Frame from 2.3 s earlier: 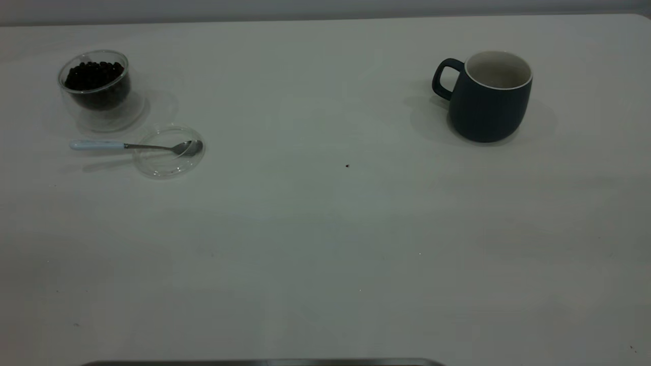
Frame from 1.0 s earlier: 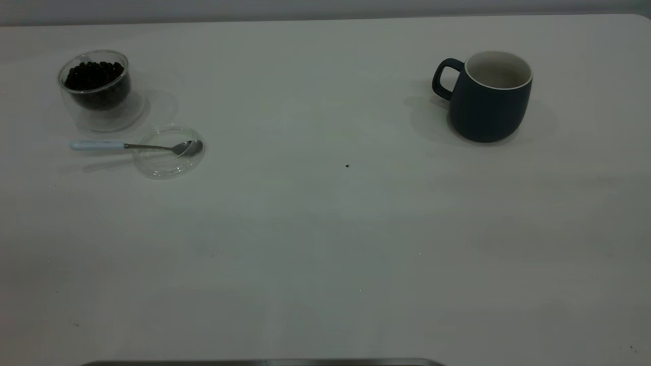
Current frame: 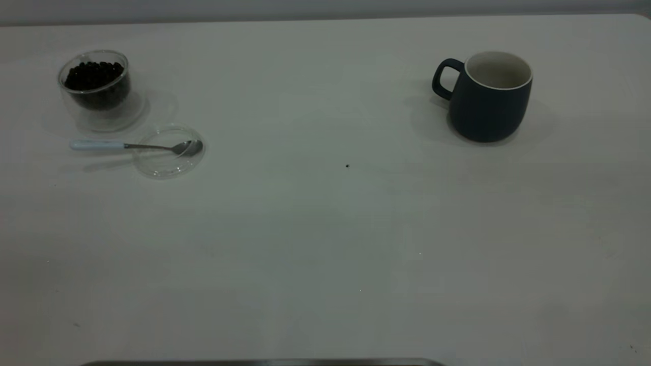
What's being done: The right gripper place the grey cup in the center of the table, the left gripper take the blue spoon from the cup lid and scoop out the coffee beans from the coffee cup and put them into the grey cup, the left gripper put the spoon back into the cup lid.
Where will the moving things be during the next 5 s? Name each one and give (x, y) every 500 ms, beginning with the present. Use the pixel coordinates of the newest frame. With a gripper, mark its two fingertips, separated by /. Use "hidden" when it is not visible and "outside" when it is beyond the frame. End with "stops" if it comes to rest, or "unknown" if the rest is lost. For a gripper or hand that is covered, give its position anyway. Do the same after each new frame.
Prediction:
dark grey mug: (486, 96) (486, 96) (486, 96) (486, 96) (461, 101) (430, 104) (380, 102) (330, 99) (320, 99) stops
robot's right gripper: outside outside outside (595, 100)/(591, 72) (538, 105)/(528, 79) (467, 121)/(459, 95) (390, 140)/(398, 116) (330, 105)/(355, 95) (397, 4)/outside outside outside

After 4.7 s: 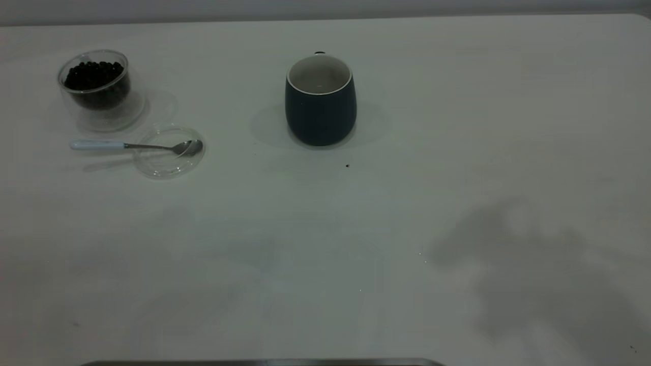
robot's left gripper: outside outside outside outside outside outside outside outside outside (71, 31)/outside outside

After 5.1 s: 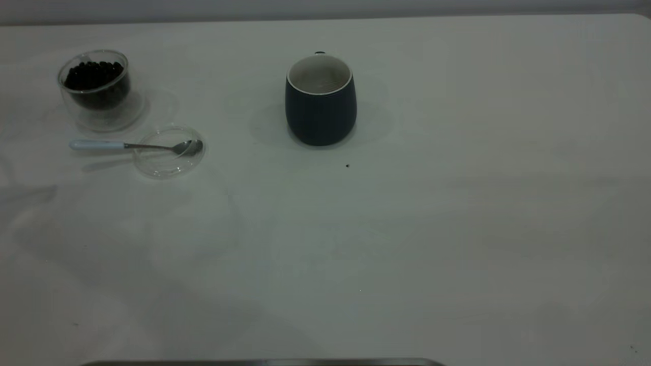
blue-handled spoon: (137, 146) (137, 146) (137, 146) (137, 146) (137, 146) (140, 143) (123, 135) (79, 102) (29, 61) (18, 48) (37, 59)
robot's left gripper: outside (14, 154)/(27, 121) (71, 164)/(84, 136) (108, 159)/(119, 132) (124, 161)/(132, 137) (127, 152)/(130, 143) (112, 138)/(114, 133) (52, 67)/(55, 62) outside outside/(4, 40) (24, 56)/(30, 53)

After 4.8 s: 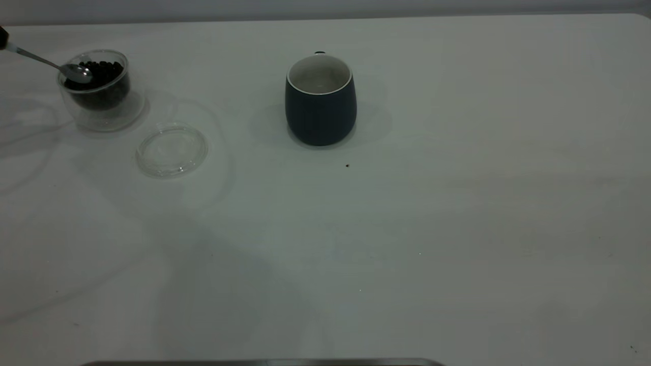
blue-handled spoon: (31, 55) (44, 64) (47, 74) (36, 74) (37, 78) (32, 75) (51, 83) (55, 79) (46, 78) (48, 72) (57, 62)
spoonful of coffee beans: (97, 77) (97, 77) (97, 77) (97, 77) (98, 77) (98, 75) (108, 77) (111, 73) (102, 72) (105, 67) (114, 57)
robot's left gripper: (18, 51)/(23, 48) (35, 63)/(40, 59) (37, 74)/(42, 69) (31, 81)/(34, 75) (20, 82)/(22, 75) (23, 93)/(24, 85) (38, 97)/(38, 89) (48, 93)/(48, 85) (33, 93)/(33, 85) (30, 91)/(29, 84) (21, 74)/(20, 66)

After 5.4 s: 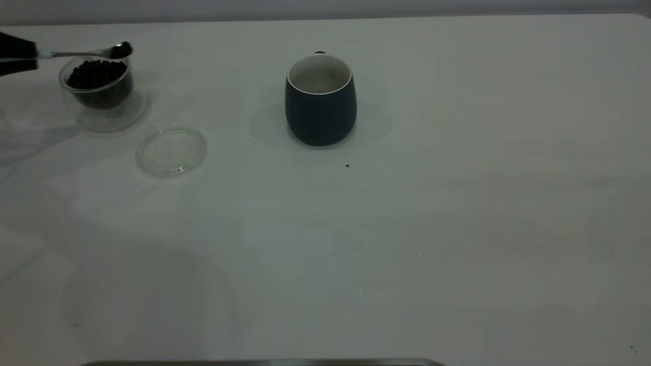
blue-handled spoon: (63, 54) (118, 40) (175, 33) (220, 34) (236, 42) (251, 50) (250, 46) (225, 25) (199, 3) (105, 73) (98, 130)
spoonful of coffee beans: (121, 50) (175, 37) (231, 31) (276, 32) (291, 45) (306, 59) (314, 67) hidden hidden hidden hidden
robot's left gripper: (54, 68)/(54, 60) (110, 54)/(110, 46) (170, 46)/(170, 38) (210, 46)/(211, 38) (238, 50)/(239, 43) (250, 62)/(252, 58) (250, 61)/(252, 60) (233, 18)/(235, 15) (171, 1)/outside (77, 92)/(79, 84) (89, 154)/(92, 146)

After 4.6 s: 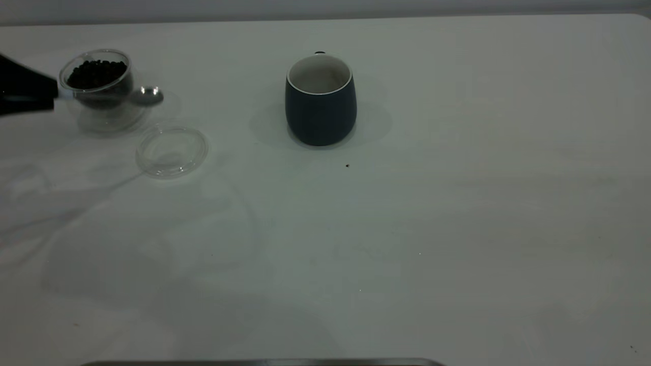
blue-handled spoon: (85, 98) (103, 142) (117, 149) (126, 153) (136, 145) (136, 145) (136, 146) (142, 150) (144, 151) stops
robot's left gripper: (71, 114)/(74, 106) (93, 158)/(96, 151) (109, 167)/(111, 160) (119, 172)/(121, 165) (130, 164)/(131, 158) (130, 165)/(131, 159) (130, 165)/(132, 158) (135, 169)/(137, 162) (139, 171)/(140, 164) (135, 186)/(143, 157) (104, 172)/(112, 140)

